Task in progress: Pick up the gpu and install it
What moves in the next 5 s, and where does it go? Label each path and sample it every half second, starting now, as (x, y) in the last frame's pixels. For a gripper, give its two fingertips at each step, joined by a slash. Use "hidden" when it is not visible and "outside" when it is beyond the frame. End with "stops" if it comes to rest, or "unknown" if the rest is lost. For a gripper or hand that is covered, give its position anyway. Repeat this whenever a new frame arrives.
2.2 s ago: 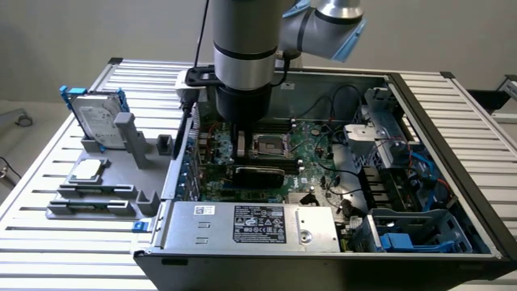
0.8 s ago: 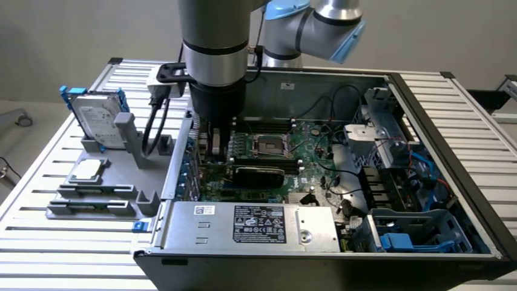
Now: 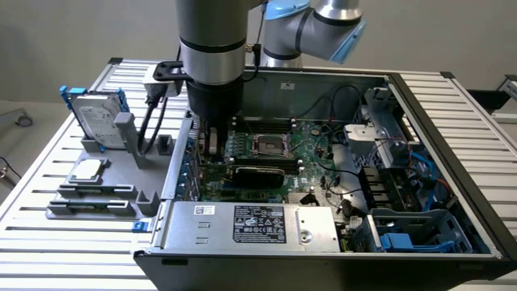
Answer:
gripper: (218, 158)/(218, 159) (217, 159)/(217, 160) (215, 159)/(215, 159) (213, 159)/(213, 159) (212, 159)/(212, 159) (211, 161)/(211, 161) (208, 161)/(208, 162) (205, 161)/(205, 161) (203, 160)/(203, 160) stops

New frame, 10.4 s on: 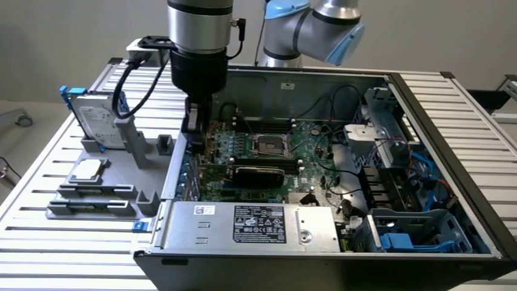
gripper: (199, 150)/(199, 150) (199, 154)/(199, 154) (199, 155)/(199, 156) (199, 157)/(199, 157) (199, 159)/(199, 159) (200, 160)/(200, 160) (201, 161)/(201, 161) (202, 158)/(202, 158) (203, 154)/(203, 154) (205, 149)/(205, 149) (210, 147)/(210, 148)

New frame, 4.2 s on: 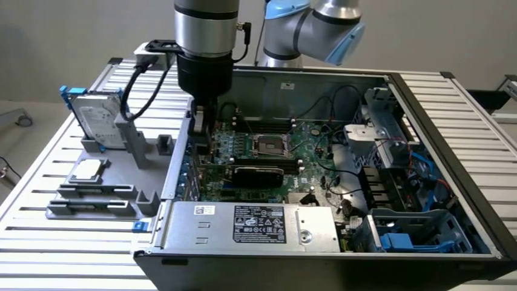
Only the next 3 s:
gripper: (204, 152)/(204, 152) (206, 148)/(206, 149) (213, 146)/(213, 147) (222, 143)/(222, 143) (229, 140)/(229, 140) stops

